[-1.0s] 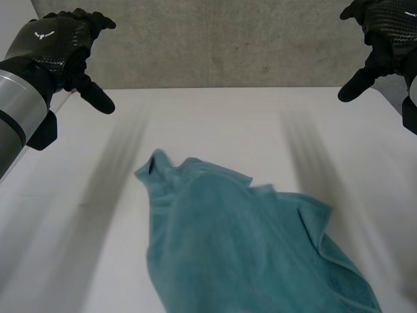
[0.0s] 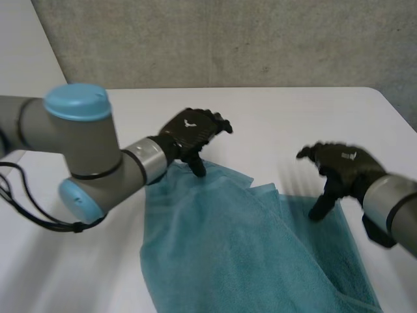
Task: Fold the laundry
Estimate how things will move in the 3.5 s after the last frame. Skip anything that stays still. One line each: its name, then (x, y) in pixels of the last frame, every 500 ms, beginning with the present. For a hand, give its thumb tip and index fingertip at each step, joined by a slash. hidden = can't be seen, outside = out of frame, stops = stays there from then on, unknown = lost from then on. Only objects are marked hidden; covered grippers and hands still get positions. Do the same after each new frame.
teal towel: (242, 254) (242, 254) (280, 46) (234, 184) (224, 199) (222, 198) (215, 198) (214, 200)
left hand: (202, 174)/(231, 131) (210, 196)/(225, 181) outside (145, 244)/(160, 203) (148, 213)/(167, 164) (138, 200)/(155, 167) (125, 190)/(139, 162) (123, 203)/(141, 164)
right hand: (313, 217)/(298, 156) (287, 256)/(281, 224) outside (279, 231)/(264, 209) (275, 236)/(259, 214) (274, 242)/(259, 221) stops

